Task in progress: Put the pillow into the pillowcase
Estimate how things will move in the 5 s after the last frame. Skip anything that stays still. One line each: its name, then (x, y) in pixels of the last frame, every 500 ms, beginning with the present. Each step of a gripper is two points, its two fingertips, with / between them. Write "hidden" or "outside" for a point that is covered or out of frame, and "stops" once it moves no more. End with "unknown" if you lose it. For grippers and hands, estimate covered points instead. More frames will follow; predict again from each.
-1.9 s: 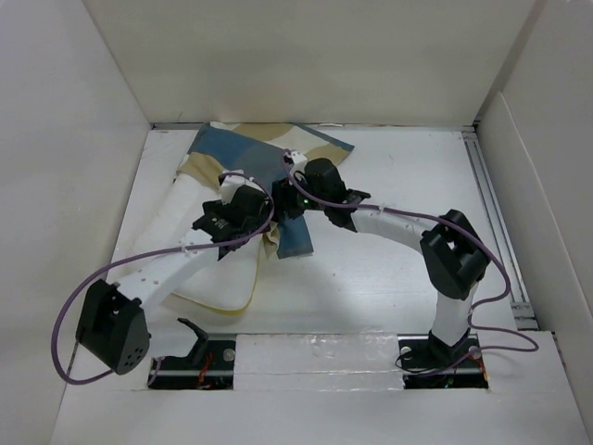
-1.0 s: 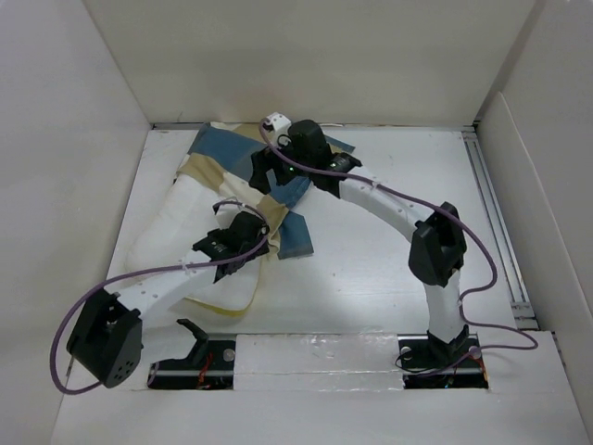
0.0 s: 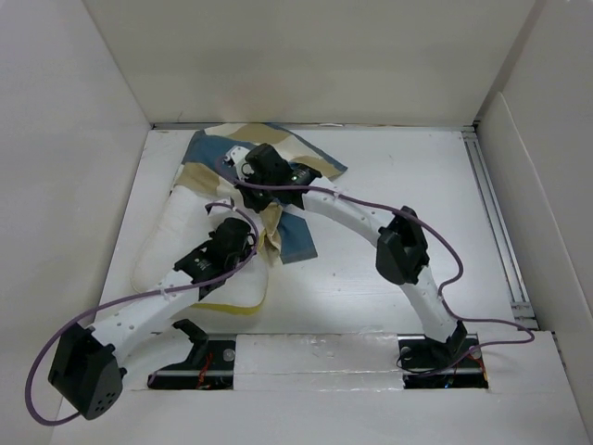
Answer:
white pillow with yellow edge: (209, 237) (226, 239) (223, 232) (223, 232) (260, 225) (297, 218) (323, 210) (329, 202) (329, 196) (338, 189) (338, 192)
blue, tan and cream checked pillowcase: (258, 174) (246, 173) (246, 167) (246, 167) (246, 169) (245, 171) (246, 172) (248, 171) (248, 174) (254, 186) (245, 190)
robot's left gripper: (244, 241)/(246, 240) (250, 214)/(252, 214) (242, 223)/(274, 220) (178, 174)/(205, 150) (190, 185)/(207, 171) (245, 214)/(252, 211) (266, 205)/(267, 205) (273, 199)/(275, 199) (306, 202)/(307, 201) (342, 203)/(344, 203) (282, 250)/(316, 250)
robot's right gripper: (245, 206)/(245, 206) (241, 213)/(241, 213) (272, 221)/(292, 207) (260, 230)/(281, 216) (242, 276)/(262, 268) (326, 191)/(354, 195) (285, 247)/(310, 230) (300, 228)/(300, 228) (311, 200)/(311, 200) (331, 204)/(331, 204) (326, 212)/(330, 212)

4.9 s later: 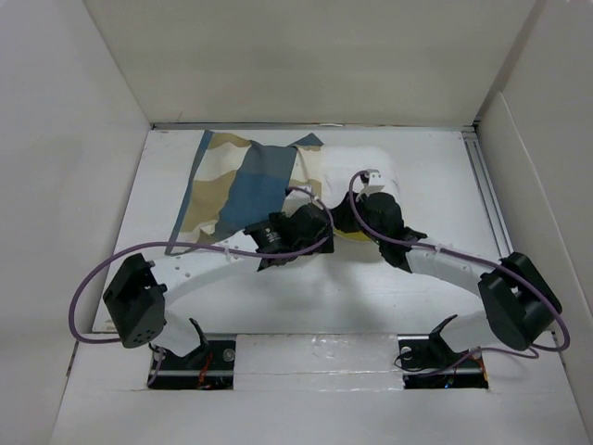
white pillow with yellow edge: (338, 192) (337, 194) (336, 195) (336, 195) (336, 197) (339, 185) (340, 179) (332, 174) (344, 192) (354, 192) (358, 194)
blue, tan and cream checked pillowcase: (246, 191) (241, 186) (240, 185) (240, 185) (240, 185) (238, 181) (243, 178) (239, 181) (276, 174) (282, 181) (279, 197)
robot's left gripper: (293, 240)/(328, 239) (272, 251)/(304, 252) (263, 246)/(291, 247) (261, 247)/(272, 247) (263, 237)/(264, 237) (267, 196)/(269, 195) (274, 190)/(275, 189) (271, 187)/(273, 187) (307, 151)/(309, 151) (343, 177)/(344, 178) (354, 189)/(355, 189)
robot's right gripper: (328, 211)/(332, 211) (320, 209)/(324, 209) (316, 209)/(335, 206) (310, 213)/(329, 208) (315, 203)/(341, 192) (299, 237)/(319, 213) (309, 213)/(337, 191) (306, 188)/(308, 186) (309, 184)/(309, 184) (342, 173)/(342, 173) (335, 173)/(335, 173)

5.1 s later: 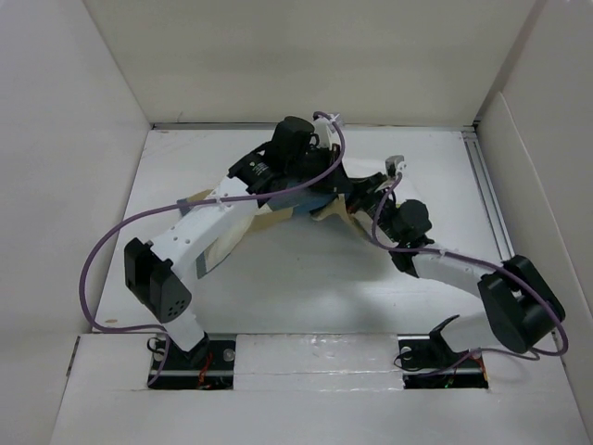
white pillow with yellow edge: (354, 197) (339, 206) (325, 220) (308, 225) (312, 221) (330, 212) (292, 205) stops
blue, tan and cream checked pillowcase: (269, 211) (260, 267) (243, 284) (243, 293) (241, 274) (238, 236) (216, 173) stops
robot's left gripper: (354, 188)/(355, 188) (354, 204)/(355, 204) (339, 228)/(339, 228) (283, 171)/(314, 162) (248, 229)/(280, 220) (285, 192)/(311, 191) (283, 180)/(315, 181) (271, 174)/(302, 182) (280, 160)/(286, 162) (272, 162)/(286, 166) (282, 173)/(283, 173)
robot's right gripper: (330, 178)/(330, 178) (306, 207)/(306, 207) (293, 250)/(299, 241) (312, 260)/(331, 246) (313, 165)/(344, 166) (330, 195)/(355, 195) (321, 223)/(343, 223) (322, 219)/(345, 220) (316, 224)/(339, 222) (318, 223)/(342, 222) (321, 222)/(345, 220)

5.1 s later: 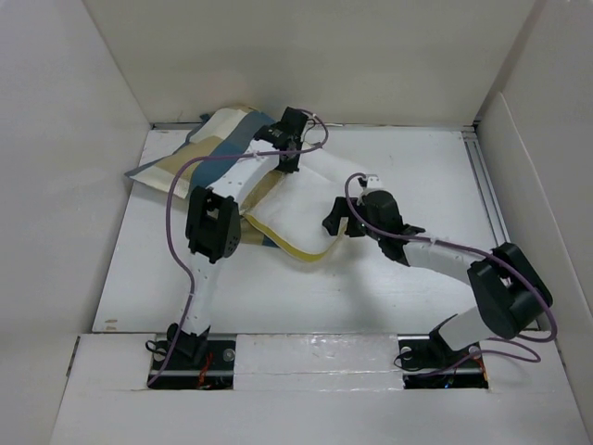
white pillow with yellow edge: (296, 203) (293, 203) (294, 200) (302, 194) (302, 202) (304, 202) (308, 228) (307, 250) (300, 253) (303, 256) (307, 256)
blue, tan and cream checked pillowcase: (216, 171) (220, 173) (235, 167) (254, 158) (245, 159) (245, 159) (249, 170) (244, 186) (238, 188) (244, 189) (249, 191)
robot's left gripper: (287, 171)/(288, 171) (306, 172)/(307, 173) (331, 181)/(332, 181) (347, 235)/(348, 235) (288, 164)/(324, 167) (296, 180)/(310, 183) (295, 204)/(296, 204) (292, 197)/(294, 197) (297, 202)/(298, 202) (330, 229)/(332, 230) (325, 228)/(326, 228)
robot's right gripper: (324, 221)/(349, 220) (316, 213)/(324, 212) (320, 217)/(320, 217) (332, 202)/(334, 206) (338, 194)/(354, 191) (348, 196)/(372, 195) (346, 191)/(369, 190) (330, 209)/(350, 206) (320, 225)/(331, 224) (320, 203)/(321, 203) (329, 209)/(339, 212)

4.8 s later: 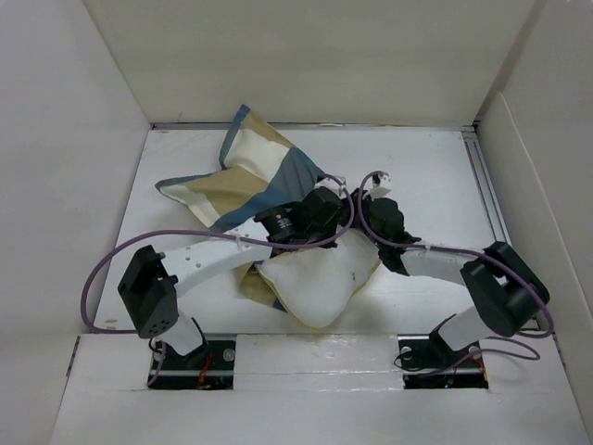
white pillow with yellow edge: (308, 258) (306, 255) (307, 251) (314, 230) (319, 215) (318, 211) (318, 210) (309, 206) (309, 201) (318, 203) (313, 214)
blue, tan and cream checked pillowcase: (250, 191) (248, 190) (251, 190) (252, 180) (253, 173) (251, 171) (249, 171) (236, 171) (229, 182) (233, 200) (229, 218)
robot's left gripper: (335, 237)/(336, 238) (294, 221)/(316, 221) (247, 251)/(282, 244) (252, 235)/(285, 227) (242, 229)/(277, 223) (258, 223)/(286, 223) (267, 215)/(270, 215) (271, 208)/(272, 208) (274, 209)/(276, 209) (318, 201)/(319, 202) (322, 203)/(324, 203)
robot's right gripper: (329, 201)/(329, 201) (334, 200)/(358, 203) (285, 287)/(309, 273) (294, 250)/(320, 247) (309, 234)/(337, 231) (307, 238)/(335, 232) (294, 252)/(323, 239) (275, 233)/(303, 220) (283, 215)/(283, 215) (314, 192)/(314, 192) (289, 216)/(289, 216)

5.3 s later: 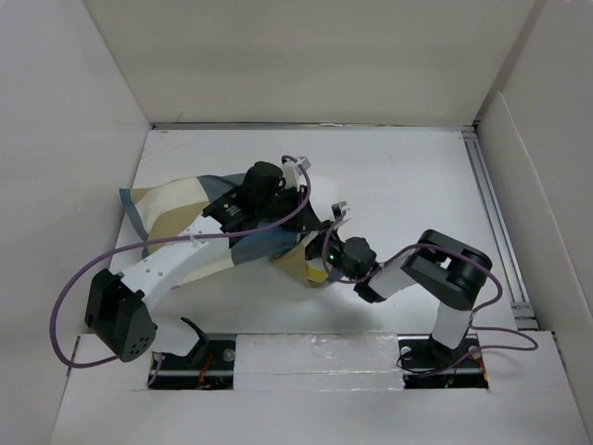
white pillow with yellow edge: (302, 227) (300, 236) (301, 237) (301, 237) (307, 245) (306, 257) (286, 265) (276, 245) (275, 219) (244, 230) (224, 236)
blue, tan and cream checked pillowcase: (217, 227) (215, 245) (215, 249) (215, 249) (219, 248) (219, 249) (205, 242) (208, 208) (241, 179) (219, 186) (206, 190)
robot's left gripper: (322, 225)/(323, 225) (289, 184)/(322, 182) (268, 195)/(301, 191) (287, 193)/(289, 193) (297, 186)/(299, 186) (298, 185)/(299, 185) (301, 186)/(302, 186) (318, 190)/(319, 190) (315, 198)/(320, 198) (271, 245)/(303, 240) (245, 257)/(278, 248)
robot's right gripper: (285, 234)/(285, 234) (308, 256)/(325, 249) (323, 173)/(352, 176) (316, 200)/(341, 194) (313, 181)/(332, 168) (323, 209)/(327, 198) (300, 235)/(302, 232) (299, 198)/(299, 198) (304, 176)/(305, 176) (266, 228)/(283, 223) (302, 215)/(326, 214)

